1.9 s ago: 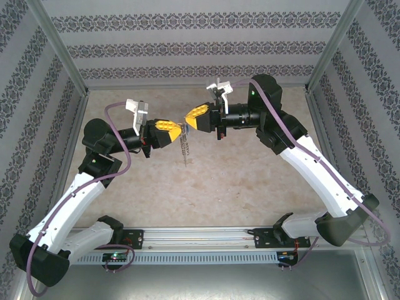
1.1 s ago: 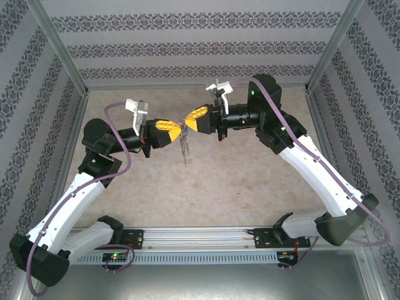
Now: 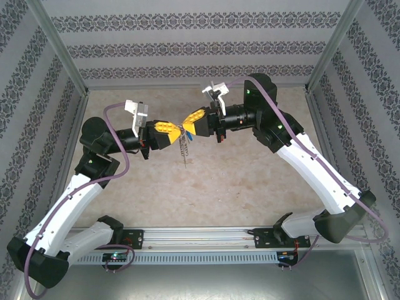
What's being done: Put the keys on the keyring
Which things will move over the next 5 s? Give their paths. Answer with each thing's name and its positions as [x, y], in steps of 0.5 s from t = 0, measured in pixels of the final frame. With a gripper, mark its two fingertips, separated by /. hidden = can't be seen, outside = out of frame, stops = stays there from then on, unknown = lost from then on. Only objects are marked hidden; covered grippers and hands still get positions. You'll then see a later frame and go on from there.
robot's right gripper: [184, 127]/[183, 127] [183, 129]/[183, 129] [182, 129]/[182, 129] [182, 131]/[182, 130] [184, 132]/[184, 131] [189, 140]/[189, 134] [195, 130]/[197, 121] [188, 126]/[190, 118] [183, 124]/[184, 122] stops

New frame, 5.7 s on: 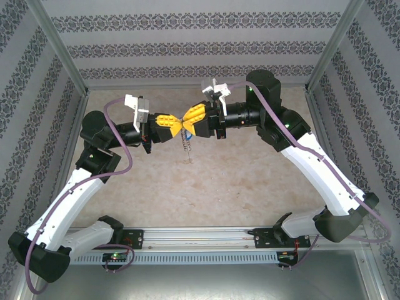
metal plate with keyrings: [186, 140] [189, 140] [191, 141] [194, 141] [198, 141] [201, 141] [200, 140] [200, 139] [201, 135] stops
robot's left gripper: [182, 124]/[182, 124] [183, 123]/[183, 123] [183, 123]/[183, 123] [183, 122]/[183, 122] [174, 111]/[180, 124] [186, 123]/[190, 132] [188, 127]/[191, 136] [189, 132]/[191, 138] [190, 139]/[190, 139] [191, 136]/[191, 136] [191, 136]/[191, 136]
robot's right gripper: [183, 127]/[183, 121] [183, 126]/[184, 119] [183, 128]/[184, 121] [184, 123]/[185, 123] [191, 128]/[191, 128] [193, 136]/[193, 135] [195, 133]/[195, 133] [192, 134]/[192, 133] [192, 140]/[193, 133] [196, 141]/[197, 136] [201, 139]/[204, 130]

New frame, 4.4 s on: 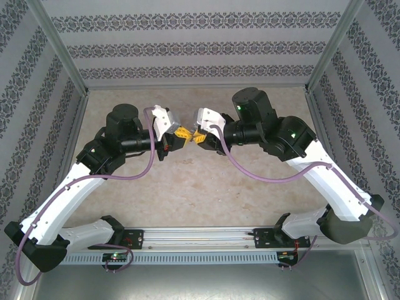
metal plate with keyrings: [201, 133] [201, 134] [200, 136] [200, 138] [201, 139] [200, 140] [200, 141] [198, 142] [198, 138] [198, 133] [200, 135]
robot's left gripper: [191, 136]/[191, 136] [191, 135]/[191, 135] [190, 141]/[190, 141] [189, 145]/[189, 145] [188, 145]/[188, 145] [188, 146]/[188, 146] [188, 147]/[188, 147] [188, 147]/[188, 147] [189, 144]/[189, 144] [191, 134]/[191, 134] [192, 134]/[192, 134]
robot's right gripper: [195, 140]/[196, 136] [200, 137]/[201, 134] [205, 135]/[209, 125] [197, 135]/[200, 125] [191, 131]/[192, 127] [191, 136]/[192, 134] [189, 143]/[190, 141] [190, 138]/[190, 137] [195, 124]/[196, 123] [202, 127]/[204, 119] [196, 141]/[197, 131]

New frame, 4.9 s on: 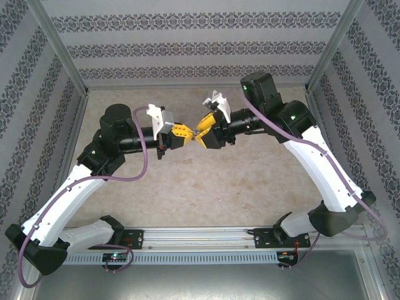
metal plate with keyrings: [200, 134] [201, 141] [202, 146] [205, 141] [208, 134] hidden hidden hidden hidden hidden [191, 147]
key with blue tag: [197, 133] hidden hidden hidden hidden hidden hidden hidden hidden hidden [200, 141]
robot's left gripper: [192, 134]/[192, 134] [192, 135]/[192, 135] [192, 135]/[192, 135] [188, 123]/[191, 132] [195, 121]/[197, 128] [197, 125]/[199, 129] [198, 124]/[199, 129] [197, 124]/[198, 130] [196, 123]/[198, 130] [198, 127]/[198, 127] [200, 128]/[200, 128]
robot's right gripper: [196, 140]/[198, 130] [197, 139]/[198, 138] [198, 138]/[198, 137] [204, 131]/[204, 130] [204, 127]/[204, 127] [202, 127]/[202, 126] [202, 126]/[202, 126] [201, 127]/[201, 126] [202, 127]/[202, 127] [203, 127]/[203, 127] [204, 129]/[210, 115]

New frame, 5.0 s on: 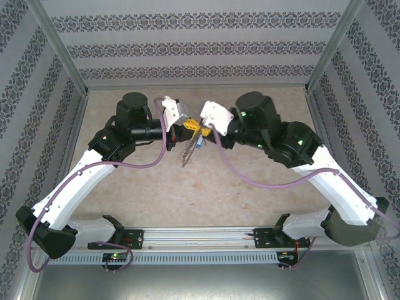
metal plate with keyrings: [191, 147] [209, 142] [199, 140] [197, 138] [202, 138] [202, 141] [198, 143] [198, 143] [198, 145] [195, 142] [193, 136]
key with blue tag: [200, 141] [208, 133] [206, 129] [204, 128] [202, 132] [201, 137] [203, 141] [202, 139] [201, 137] [199, 134] [197, 126]
robot's left gripper: [200, 128]/[200, 128] [201, 126]/[201, 126] [201, 117]/[201, 117] [200, 117]/[200, 117] [200, 116]/[200, 119] [195, 121]/[196, 128] [197, 126]/[198, 132] [198, 130]/[198, 130] [198, 126]/[198, 126] [196, 121]/[196, 121] [194, 115]/[194, 115]
robot's right gripper: [204, 129]/[210, 116] [215, 124]/[222, 114] [206, 126]/[210, 116] [203, 121]/[206, 114] [201, 120]/[201, 120] [201, 128]/[202, 128] [200, 132]/[200, 131] [201, 131]/[201, 131] [201, 133]/[202, 128] [200, 136]/[202, 128] [202, 131]/[204, 125]

